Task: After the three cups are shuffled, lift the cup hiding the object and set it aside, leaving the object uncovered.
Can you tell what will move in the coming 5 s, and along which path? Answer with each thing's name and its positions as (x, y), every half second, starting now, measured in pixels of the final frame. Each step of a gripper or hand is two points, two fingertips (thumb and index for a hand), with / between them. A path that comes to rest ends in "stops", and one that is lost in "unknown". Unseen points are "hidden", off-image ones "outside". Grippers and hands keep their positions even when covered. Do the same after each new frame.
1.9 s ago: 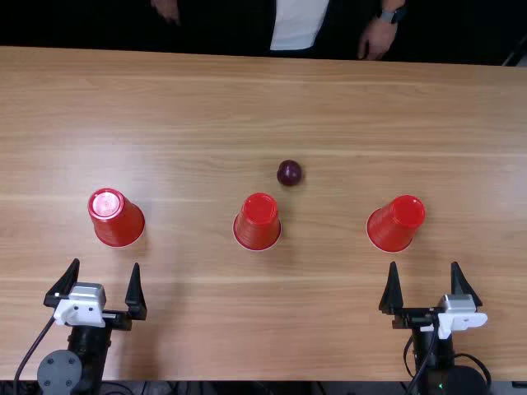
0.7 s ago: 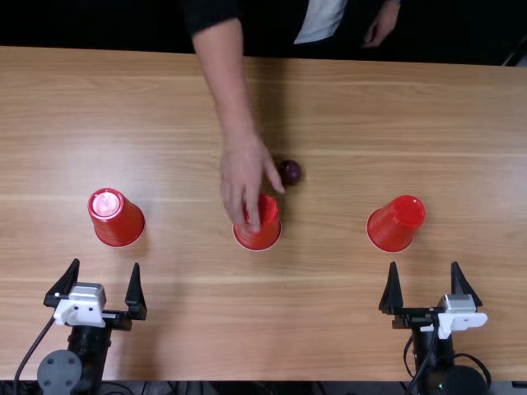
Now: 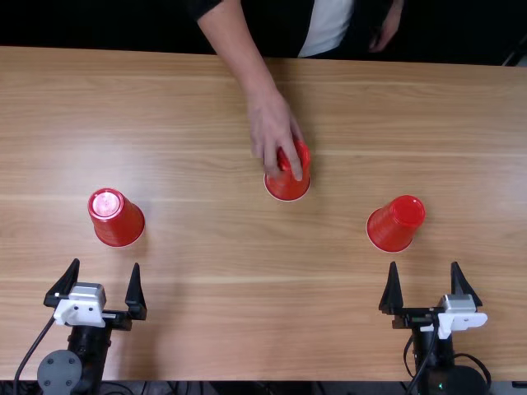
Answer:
red plastic cup: (287, 171) (258, 213) (257, 221) (257, 221) (273, 233) (314, 247) (358, 227) (388, 214) stops
red plastic cup: (395, 224) (395, 224) (395, 224) (395, 224) (374, 211) (324, 196) (283, 212) (256, 223) stops
hand on the left: (303, 146)/(299, 179) (267, 179)/(254, 201) (254, 140)/(239, 159) (236, 95)/(231, 114) (279, 174)/(278, 202) (321, 201)/(325, 225) (367, 187)/(372, 204) (346, 156)/(351, 171) (194, 92)/(195, 109) (162, 123)/(157, 143) (130, 153)/(118, 177)
hand on the right: (373, 44)/(370, 51) (375, 35)/(371, 42) (374, 43)/(372, 50) (387, 81)/(391, 96) (379, 155)/(386, 187) (335, 147)/(332, 176) (289, 161)/(287, 190) (285, 150)/(286, 178) (364, 90)/(375, 114) (370, 121)/(383, 150) (376, 153)/(391, 187)

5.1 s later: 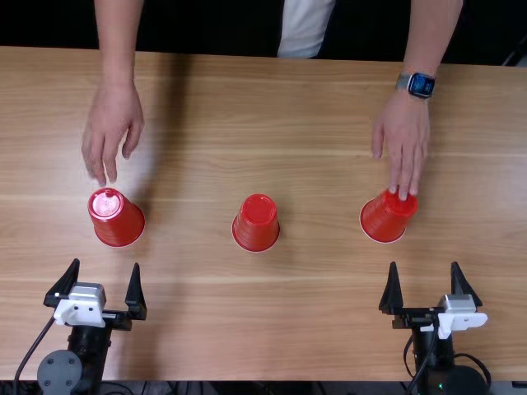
red plastic cup: (116, 218) (210, 232) (304, 246) (371, 247) (383, 224) stops
red plastic cup: (388, 214) (305, 206) (222, 197) (157, 197) (129, 211) stops
hand on the left: (126, 157)/(113, 182) (216, 178)/(213, 201) (306, 199)/(313, 221) (372, 204)/(384, 224) (373, 165)/(384, 182) (279, 43)/(289, 59) (166, 31)/(157, 39) (213, 33)/(208, 39) (201, 32)/(194, 36) (198, 36)/(191, 39) (199, 38)/(192, 42)
hand on the right: (377, 157)/(392, 192) (300, 151)/(303, 182) (222, 145)/(213, 172) (160, 146)/(143, 171) (151, 144)/(131, 173) (279, 51)/(268, 74) (371, 14)/(377, 18) (390, 52)/(389, 57) (371, 49)/(367, 54) (364, 47)/(361, 52) (365, 45)/(362, 50)
robot's left gripper: (82, 260)/(138, 264) (82, 260)/(138, 264) (81, 260)/(138, 264) (81, 260)/(137, 264) (81, 260)/(138, 264) (81, 260)/(137, 264) (81, 260)/(138, 264) (82, 260)/(138, 264) (80, 258)/(137, 263) (42, 243)/(109, 241) (30, 242)/(101, 238)
robot's right gripper: (394, 261)/(453, 261) (394, 261)/(453, 261) (394, 261)/(453, 261) (394, 261)/(453, 261) (394, 261)/(453, 261) (394, 261)/(453, 261) (394, 261)/(453, 261) (394, 261)/(453, 261) (423, 259)/(489, 264) (426, 249)/(491, 253) (401, 250)/(461, 248)

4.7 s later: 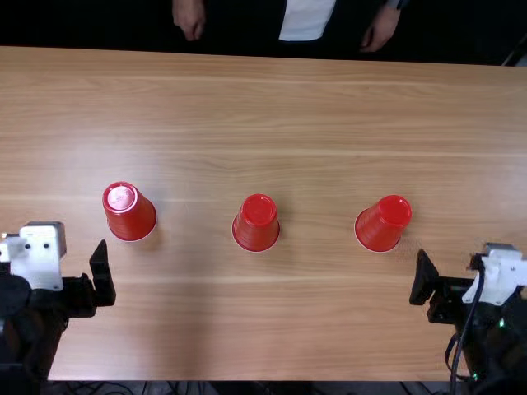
red plastic cup: (129, 211) (129, 211) (129, 211) (129, 211) (129, 211) (129, 211) (129, 211) (131, 212) (126, 207) (111, 205) (87, 216)
robot's left gripper: (34, 244)/(104, 241) (31, 240)/(102, 237) (40, 226)/(108, 223) (53, 215)/(117, 213) (83, 197)/(140, 199) (92, 196)/(146, 199) (95, 196)/(148, 197) (104, 199)/(139, 199) (103, 207)/(135, 207) (67, 186)/(105, 182) (18, 200)/(56, 188)
robot's right gripper: (419, 250)/(483, 253) (402, 246)/(463, 245) (401, 237)/(461, 236) (400, 235)/(460, 234) (400, 234)/(459, 233) (396, 238)/(455, 238) (397, 237)/(455, 236) (394, 236)/(451, 235) stops

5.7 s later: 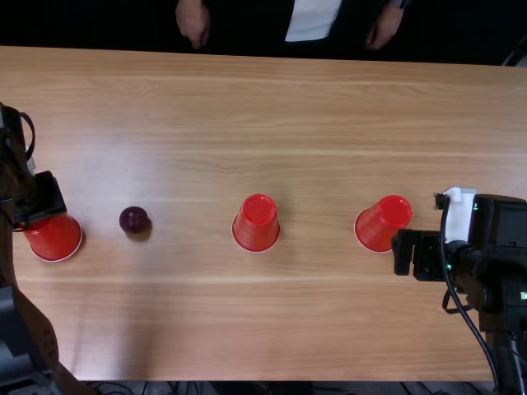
hand on the right: (368, 44)/(366, 49) (368, 44)/(366, 49) (368, 44)/(365, 49) (367, 44)/(365, 49) (366, 44)/(364, 49) (370, 45)/(369, 50) (372, 48)/(371, 53) (371, 51)/(369, 56) (384, 56)/(387, 58) (378, 55)/(405, 60) (367, 52)/(399, 60)
robot's left gripper: (19, 223)/(53, 211) (12, 227)/(60, 211) outside/(42, 195) (5, 232)/(77, 217) (32, 276)/(100, 265) (40, 301)/(104, 289) (50, 298)/(110, 288) (54, 279)/(113, 271) (62, 266)/(118, 259) stops
robot's right gripper: (392, 239)/(449, 238) (392, 239)/(449, 238) (392, 239)/(449, 238) (394, 240)/(452, 239) (387, 256)/(445, 251) (391, 281)/(452, 274) (395, 314)/(457, 308) (403, 292)/(467, 290) (406, 262)/(471, 260) (392, 262)/(451, 260) (392, 262)/(451, 260)

